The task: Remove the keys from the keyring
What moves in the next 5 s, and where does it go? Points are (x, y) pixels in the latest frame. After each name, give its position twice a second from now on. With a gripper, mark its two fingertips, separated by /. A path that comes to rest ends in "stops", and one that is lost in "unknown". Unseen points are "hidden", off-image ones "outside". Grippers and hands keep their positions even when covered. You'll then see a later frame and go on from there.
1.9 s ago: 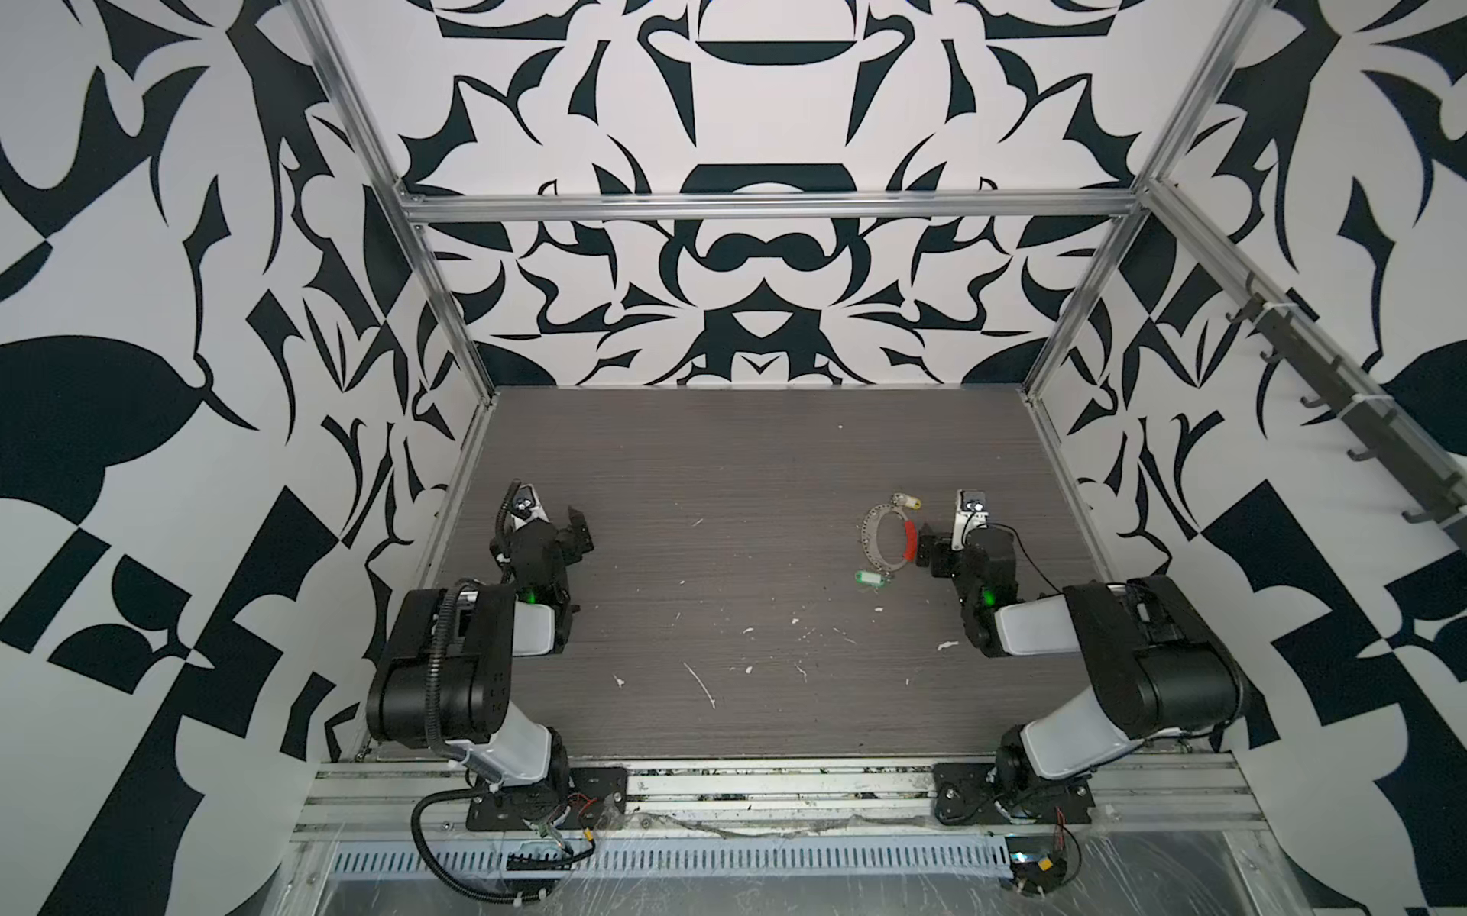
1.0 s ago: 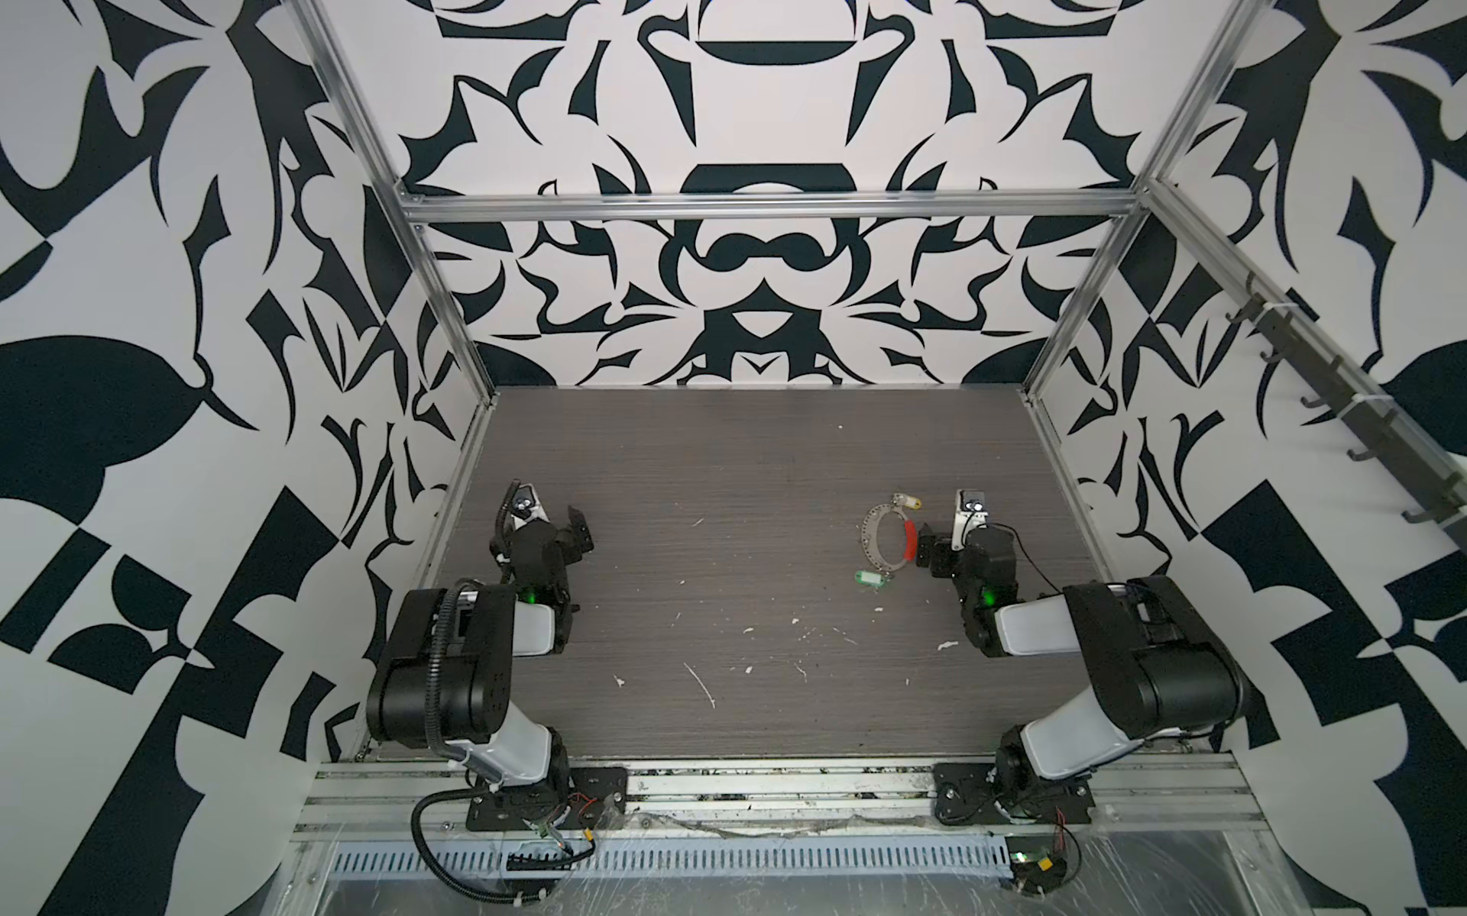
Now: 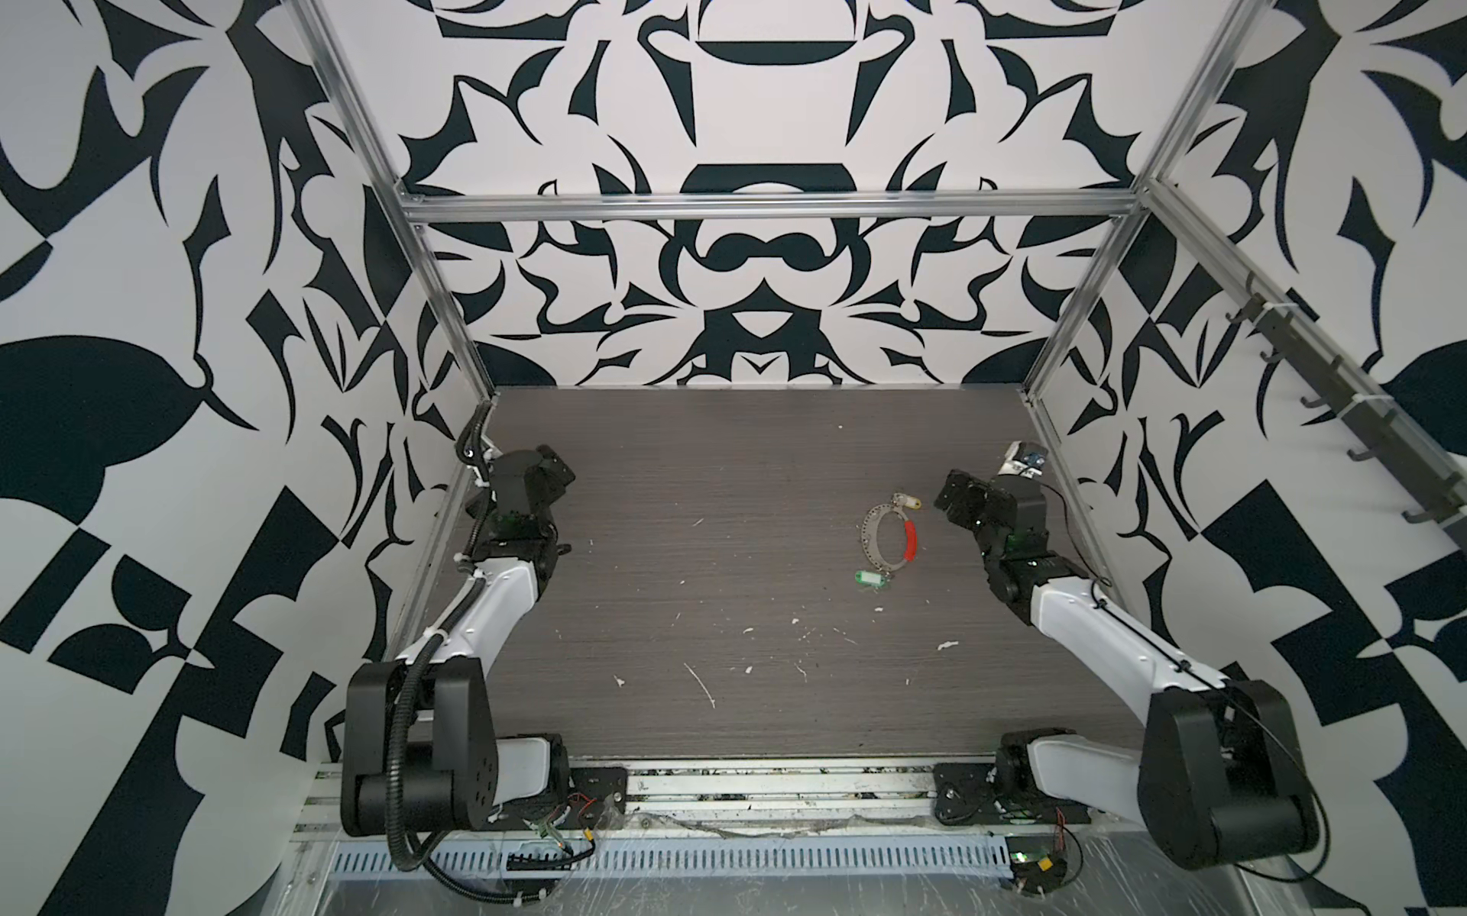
large metal keyring with red grip and tagged keys: (889, 538) (889, 538) (889, 538) (889, 538) (889, 538) (888, 538) (874, 545) (835, 557) (793, 576) (779, 583) (781, 581)
robot's left gripper: (488, 487)/(538, 451) (524, 526)/(552, 478) (555, 521)/(581, 478) (560, 519)/(585, 477) (565, 519)/(590, 478) (571, 517)/(597, 477) (584, 515)/(609, 477) (601, 528)/(627, 492) (615, 541)/(643, 508) (678, 540)/(718, 525) (785, 548)/(809, 557)
robot's right gripper: (951, 474)/(1001, 497) (911, 481)/(938, 492) (884, 496)/(898, 500) (890, 501)/(898, 503) (889, 500)/(894, 501) (890, 499)/(891, 499) (873, 502)/(873, 502) (793, 534)/(793, 534) (738, 592)/(745, 588) (784, 565)/(801, 559) (885, 569)/(903, 572)

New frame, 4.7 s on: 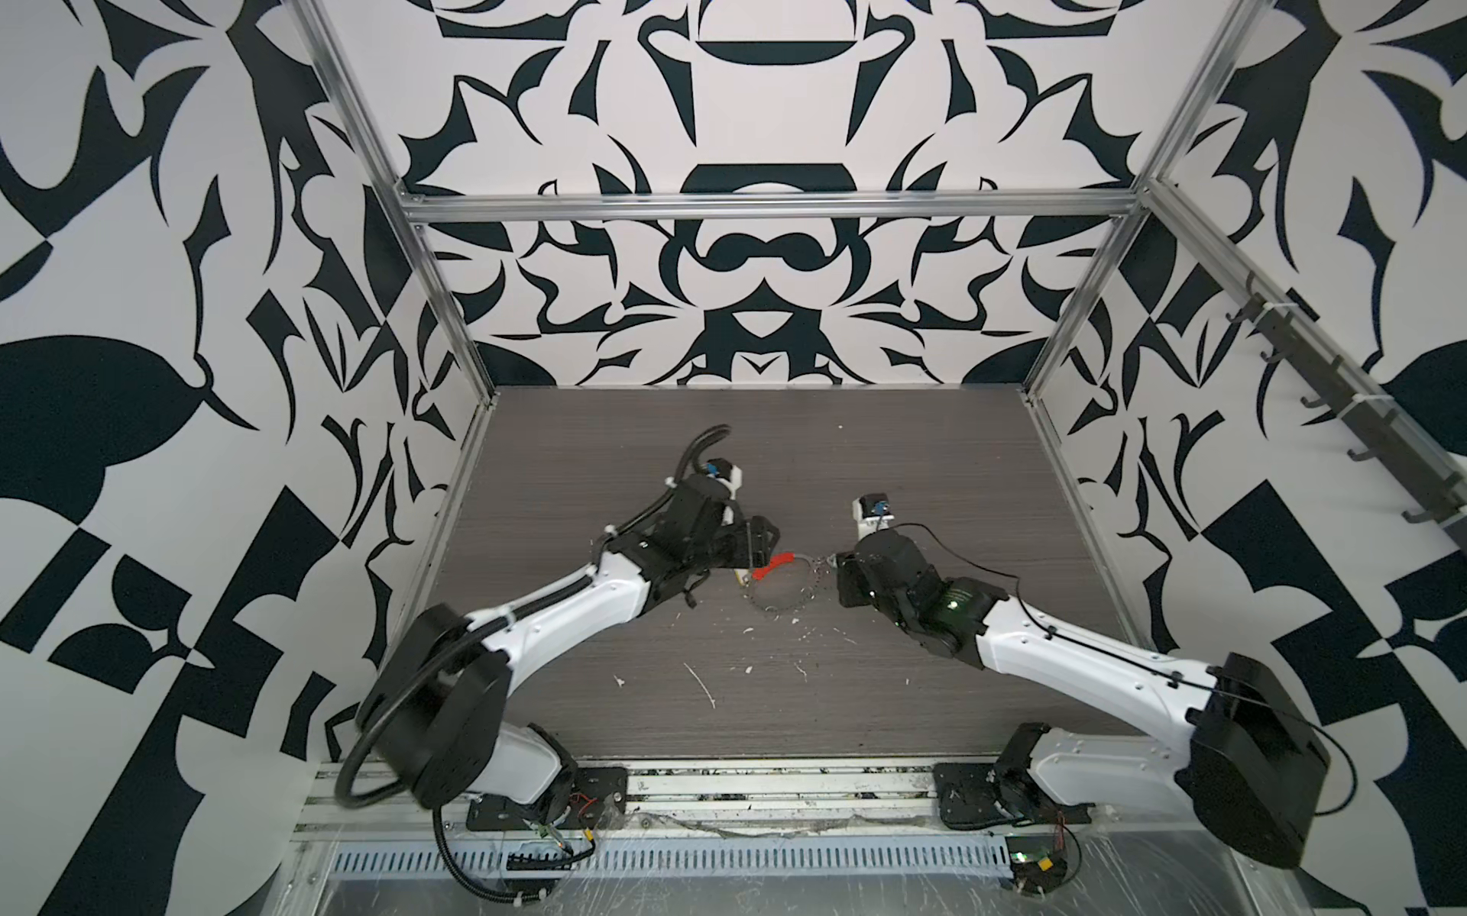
large metal keyring with red grip and tagged keys: (779, 582) (783, 581) (786, 579) (788, 579) (789, 579) (790, 581) (792, 577) (791, 587) (791, 605) stops
robot's left gripper: (737, 533)/(775, 533) (785, 556)/(810, 569) (807, 555)/(826, 570) (813, 550)/(829, 563) (815, 553)/(824, 561) (820, 555)/(820, 555) (808, 547)/(808, 547) (800, 551)/(800, 551) (796, 565)/(796, 566) stops
robot's right gripper: (834, 557)/(852, 555) (890, 571)/(908, 573) (889, 577)/(908, 580) (889, 581)/(908, 584) (889, 581)/(907, 583) (888, 581)/(906, 584) (865, 577)/(881, 576) (824, 579)/(835, 569) (823, 566)/(828, 551) (807, 569)/(807, 568) (802, 570)/(802, 570)

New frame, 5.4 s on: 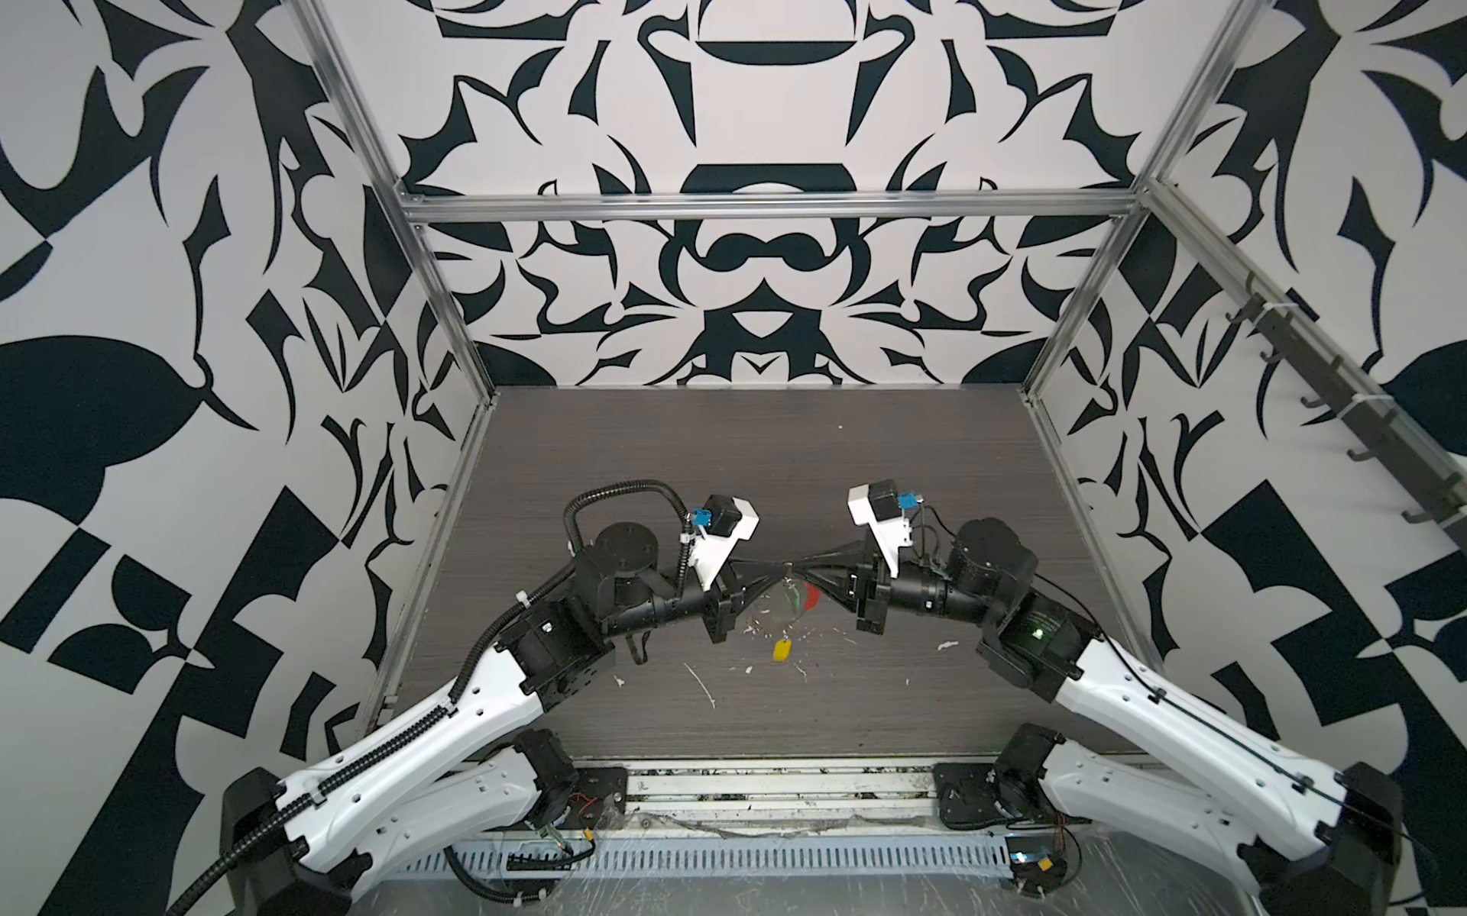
large metal keyring with red grip and tagged keys: (795, 602) (784, 599) (783, 579) (775, 588) (775, 584) (784, 584) (793, 600) (783, 600) (789, 616) (793, 614) (775, 577)
robot's left gripper: (786, 569)/(787, 572) (783, 572)/(783, 572) (777, 550)/(777, 550) (778, 546)/(779, 546) (781, 548)/(781, 548) (776, 543)/(784, 554) (761, 547)/(774, 568) (775, 565)/(783, 578) (783, 578)/(784, 578) (777, 564)/(777, 565) (771, 545)/(771, 545)
robot's right gripper: (797, 571)/(797, 571) (789, 570)/(789, 570) (800, 563)/(804, 549) (799, 553)/(800, 544) (793, 552)/(793, 549) (793, 551)/(793, 551) (798, 557)/(798, 557) (796, 571)/(796, 571) (788, 580)/(788, 580) (791, 581)/(798, 562) (791, 547)/(796, 529)

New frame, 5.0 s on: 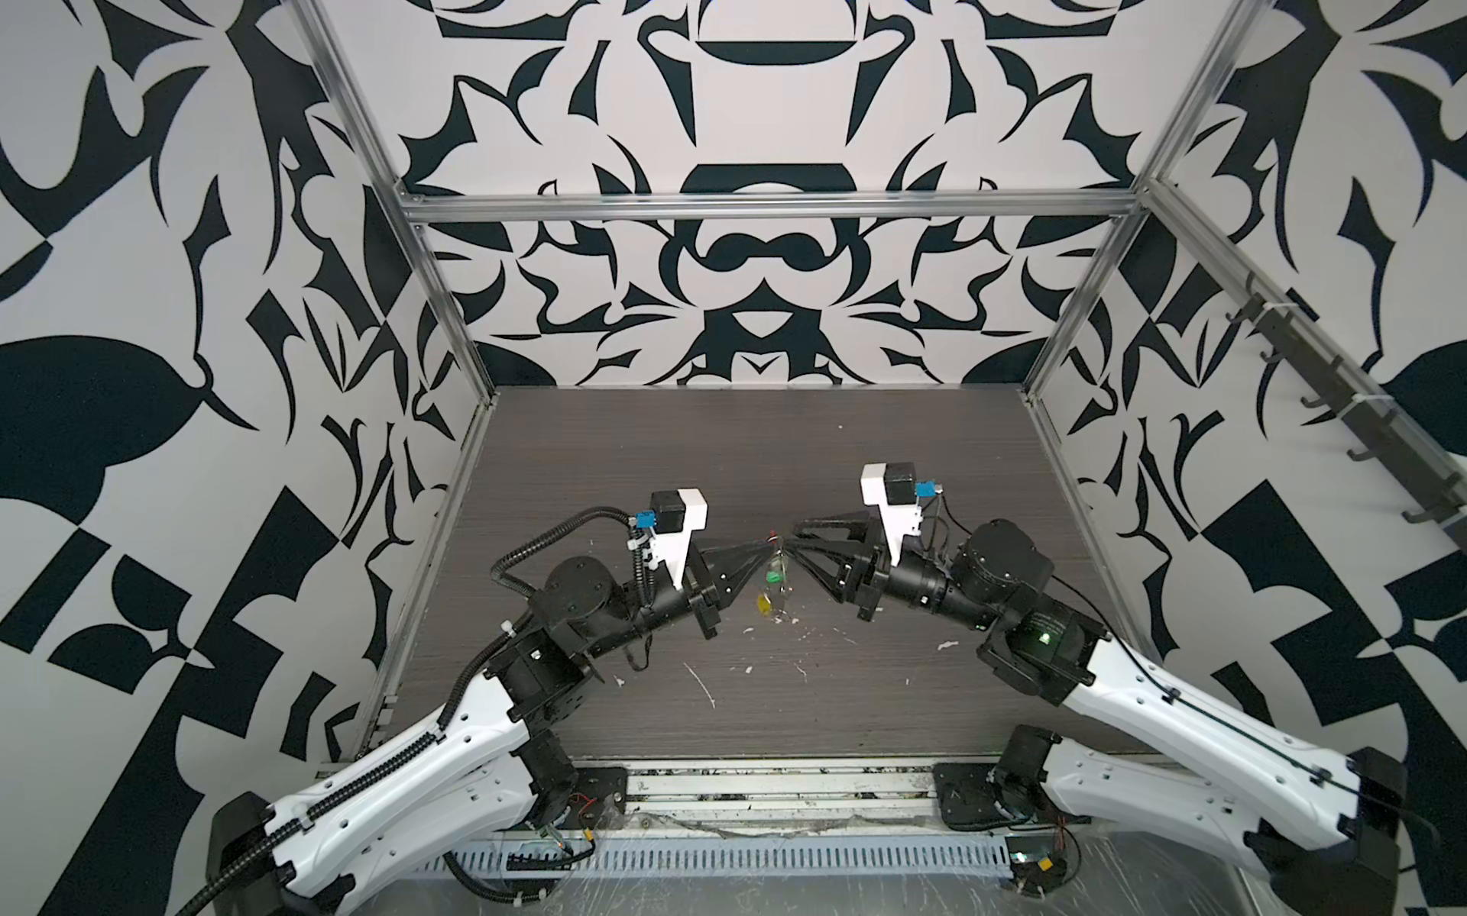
large metal keyring with red grip and tagged keys: (775, 577) (766, 572) (784, 584) (788, 596) (798, 618) (815, 627) (808, 630) (802, 617) (792, 590) (789, 574) (776, 538)
robot's left gripper: (771, 545)/(771, 545) (771, 540)/(771, 540) (770, 540)/(770, 540) (751, 545)/(765, 566) (771, 562)/(784, 583) (784, 573)/(792, 592) (792, 593)/(792, 593) (781, 572)/(781, 573) (773, 549)/(773, 549) (769, 540)/(769, 541) (754, 516)/(754, 516)
robot's right gripper: (791, 547)/(796, 529) (782, 547)/(784, 536) (783, 544)/(783, 544) (802, 550)/(802, 550) (794, 578)/(794, 578) (796, 588)/(796, 588) (795, 592)/(795, 592) (805, 587)/(812, 561) (785, 577)/(791, 555) (789, 584)/(796, 553) (768, 583)/(778, 549)

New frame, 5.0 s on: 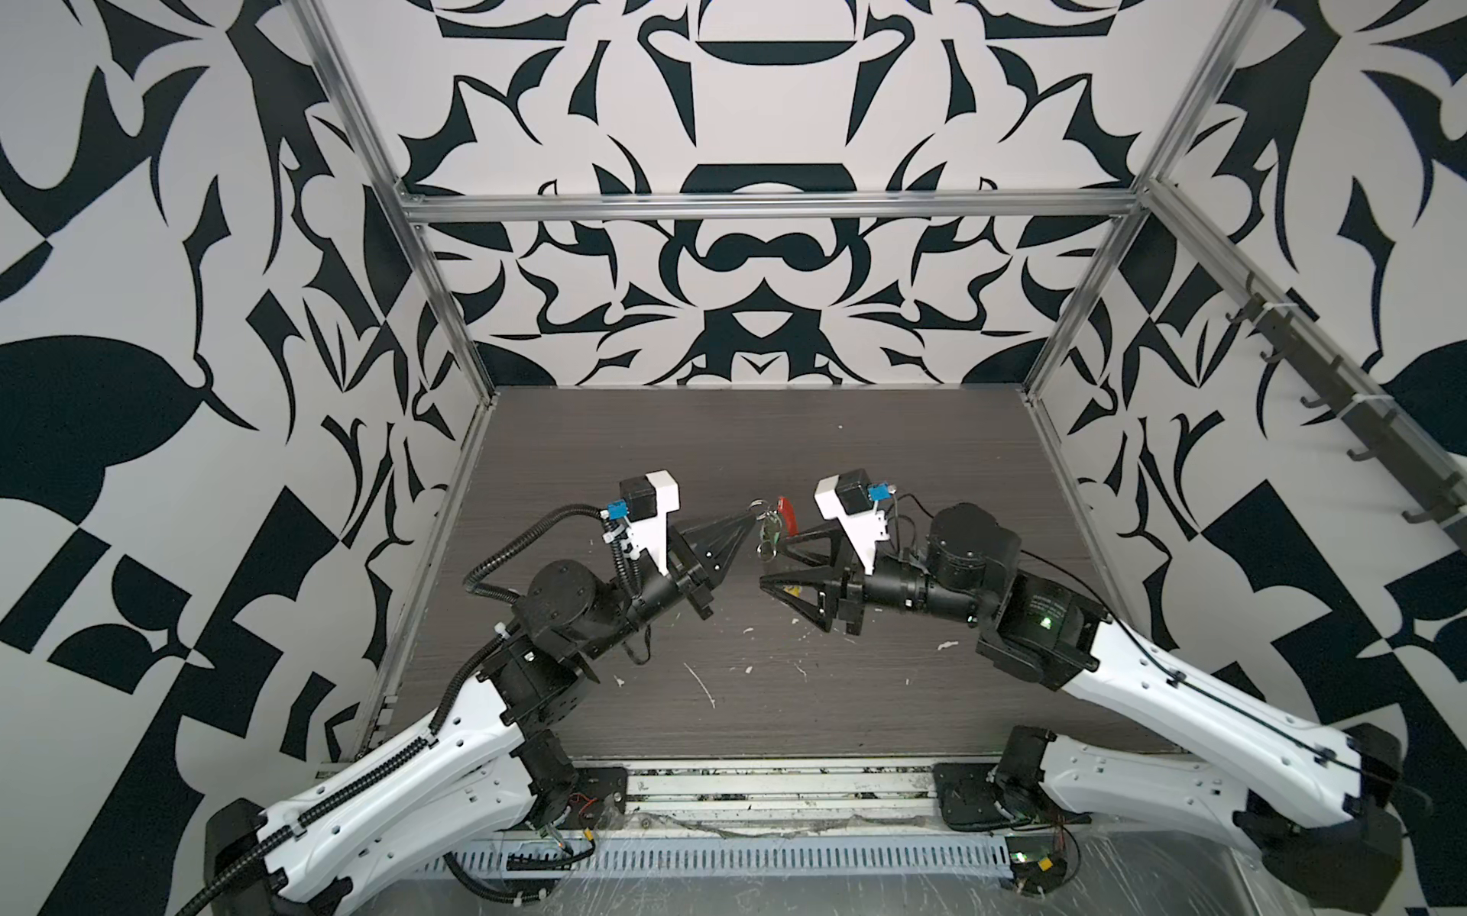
large metal keyring with red grip and tagged keys: (775, 536) (770, 534) (768, 551) (769, 555) (776, 556) (771, 553) (756, 570) (758, 596) (769, 630) stops
robot's left gripper: (753, 515)/(753, 515) (753, 513)/(753, 513) (752, 521)/(752, 521) (752, 515)/(752, 515) (752, 519)/(752, 519) (752, 518)/(752, 518) (754, 548)/(754, 548) (758, 570)/(758, 570) (763, 583)/(763, 584) stops
robot's right gripper: (766, 583)/(777, 548) (749, 572)/(764, 545) (769, 562)/(775, 551) (788, 538)/(788, 538) (790, 540)/(790, 540) (779, 550)/(779, 550) (784, 607)/(794, 574) (792, 602)/(801, 580) (784, 608)/(792, 584) (766, 623)/(775, 593) (763, 611)/(769, 592)

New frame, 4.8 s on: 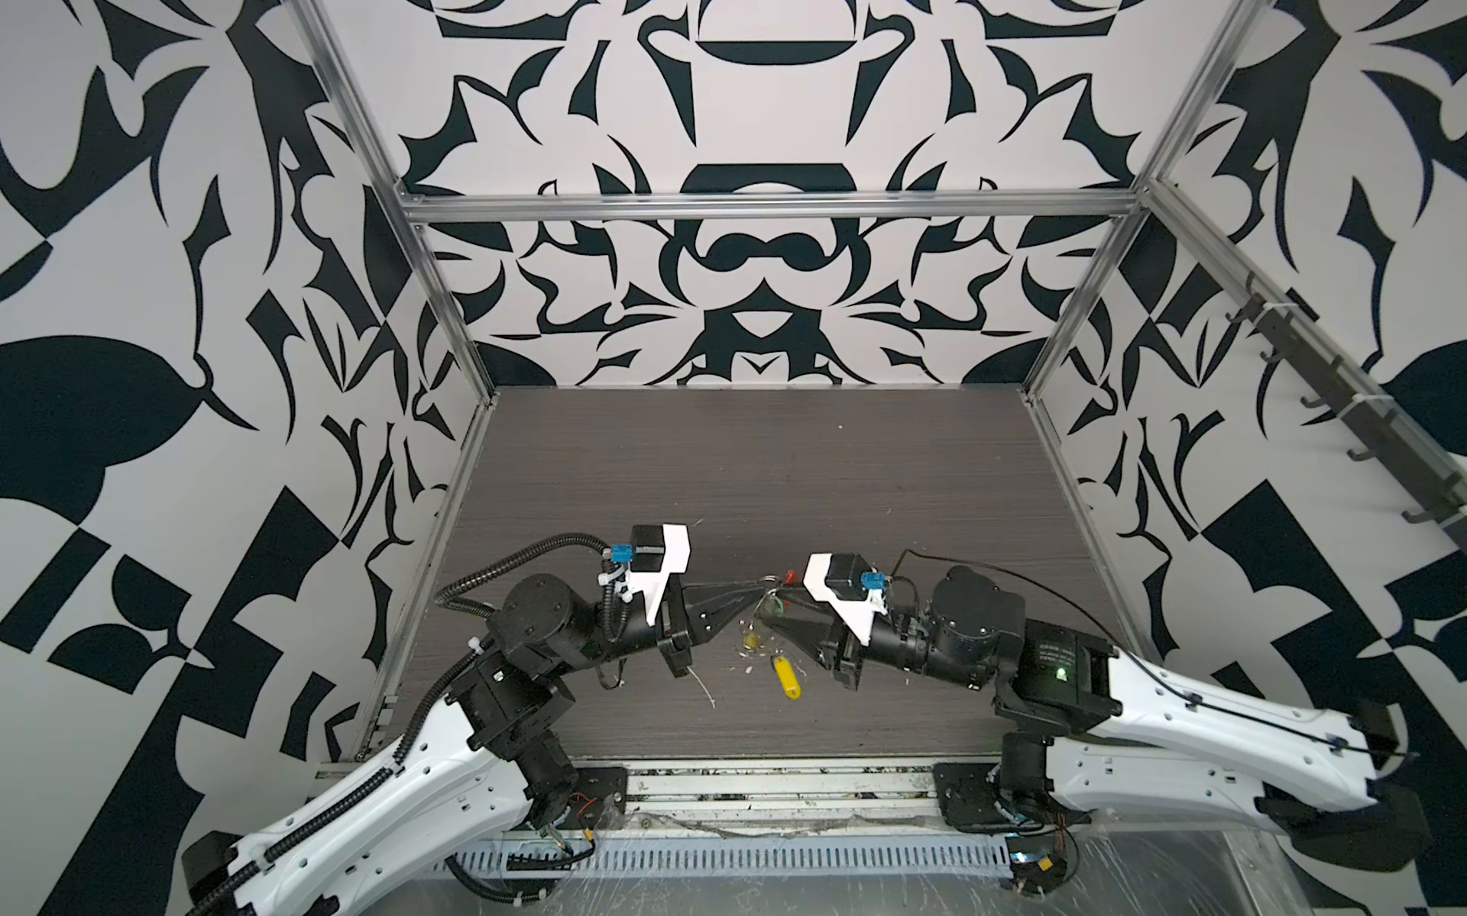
large metal keyring with red grip and tagged keys: (775, 623) (771, 616) (767, 608) (763, 602) (762, 598) (761, 595) (761, 589) (760, 581) (759, 573) (765, 601) (768, 615)
robot's left gripper: (764, 588)/(764, 588) (766, 588)/(766, 588) (757, 576)/(757, 576) (753, 568)/(753, 568) (751, 565)/(751, 565) (750, 563)/(750, 564) (747, 550)/(747, 550) (740, 539)/(740, 539) (734, 533)/(735, 533) (689, 494)/(689, 494) (699, 502)/(721, 513)
robot's right gripper: (764, 619)/(772, 592) (764, 599)/(765, 598) (775, 592)/(776, 590) (779, 580)/(780, 579) (779, 572)/(780, 571) (780, 570)/(781, 569) (778, 568)/(778, 567) (769, 565)/(769, 564) (762, 564)/(762, 563) (764, 580)/(765, 579) (771, 580)/(772, 579)

